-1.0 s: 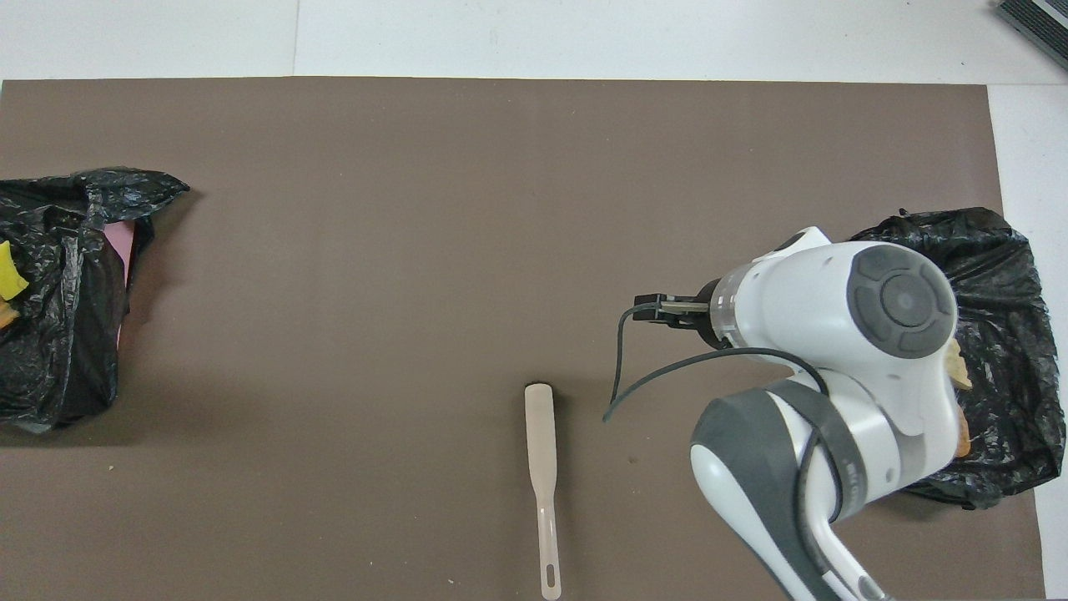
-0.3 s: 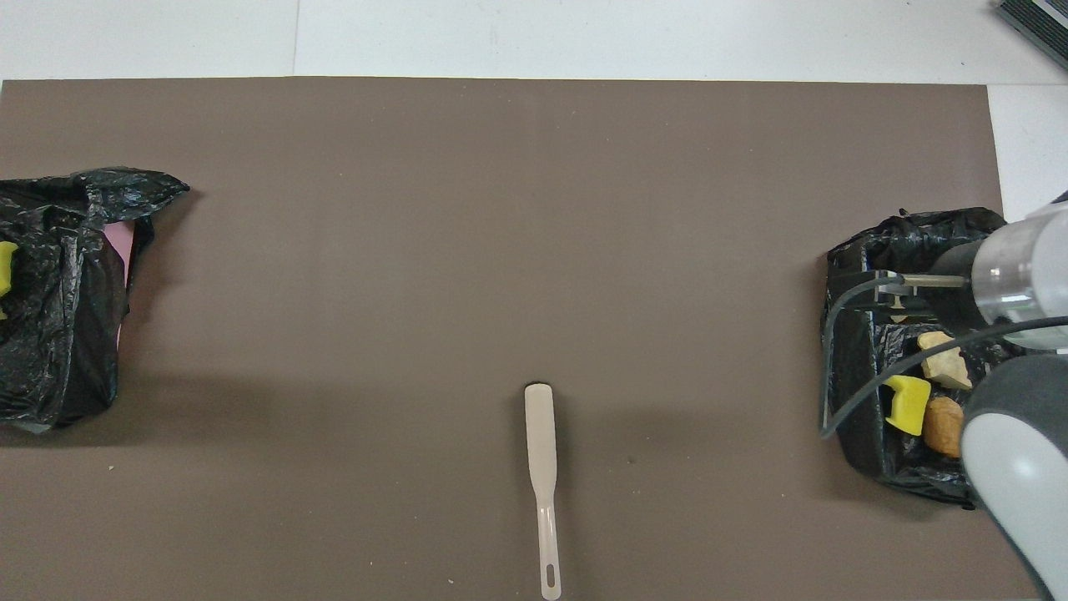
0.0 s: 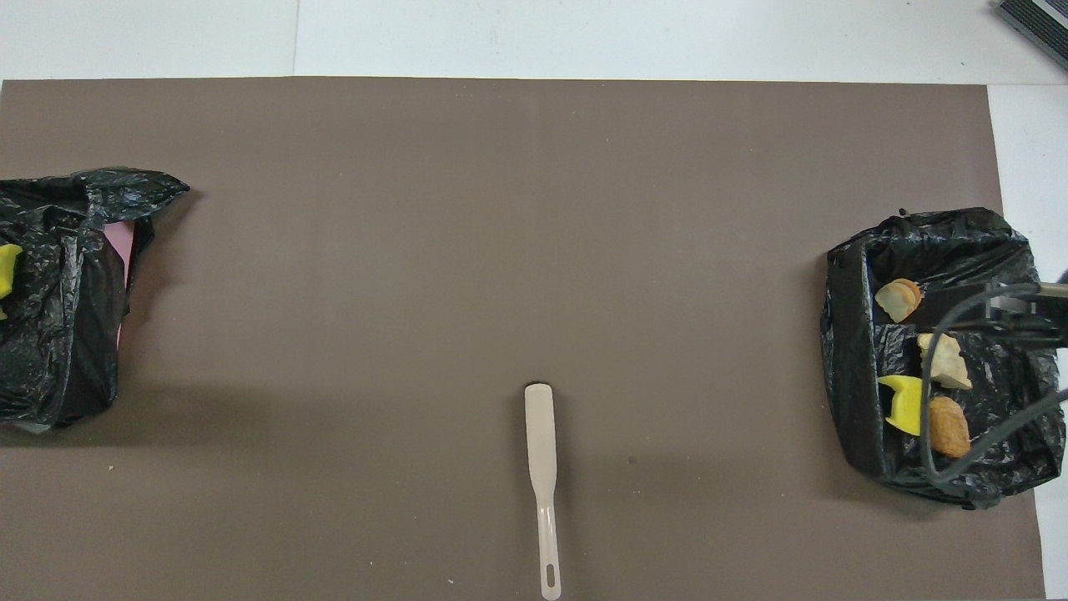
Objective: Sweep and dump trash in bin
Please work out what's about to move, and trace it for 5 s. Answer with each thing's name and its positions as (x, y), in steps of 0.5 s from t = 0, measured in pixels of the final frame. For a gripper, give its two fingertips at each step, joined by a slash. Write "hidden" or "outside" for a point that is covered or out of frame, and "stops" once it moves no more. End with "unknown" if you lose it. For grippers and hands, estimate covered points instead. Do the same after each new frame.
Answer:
beige dustpan: hidden hidden hidden (20, 311) (132, 286) (244, 262) (354, 241) (447, 226) (494, 219) (508, 217) (516, 222)
robot's left gripper: outside outside outside outside (35, 386)/(6, 367) (201, 377)/(170, 368) (313, 340)/(286, 330) (428, 322)/(404, 315) (488, 300)/(466, 297) (517, 296)/(496, 296) (534, 282)/(471, 283)
robot's right gripper: (1023, 334)/(923, 320) outside/(986, 339) outside/(1018, 341) outside/(1017, 340) outside/(1019, 331) outside/(1029, 324) stops

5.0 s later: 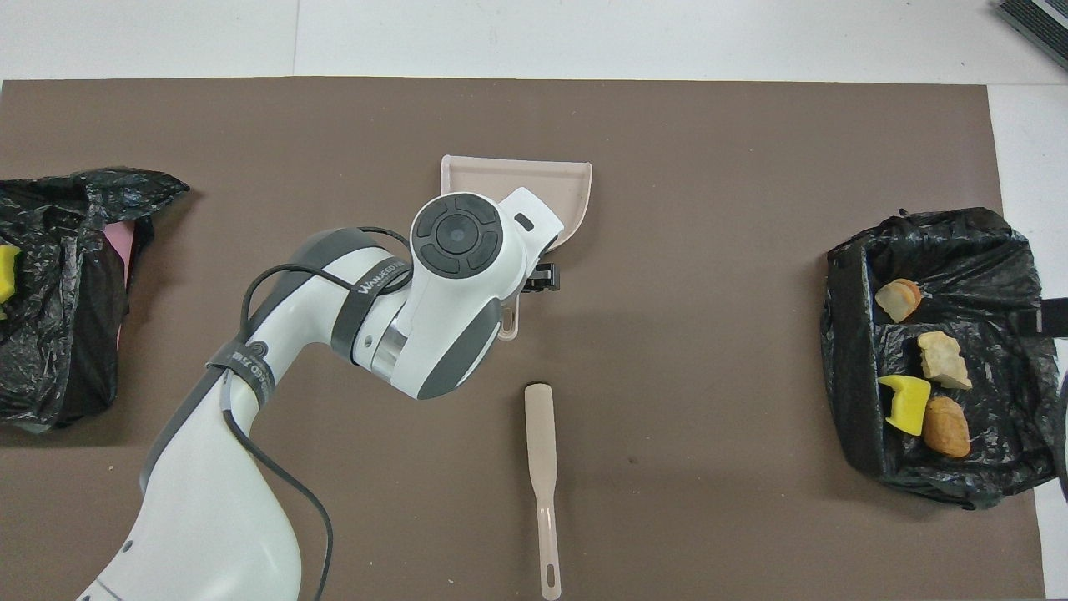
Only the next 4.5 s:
robot's left gripper: (535, 283)/(473, 284) (474, 245)/(408, 253) (345, 211)/(274, 224) (223, 209)/(146, 215) (141, 203)/(55, 209) (122, 247)/(33, 251) (104, 288)/(10, 288) (87, 290)/outside stops

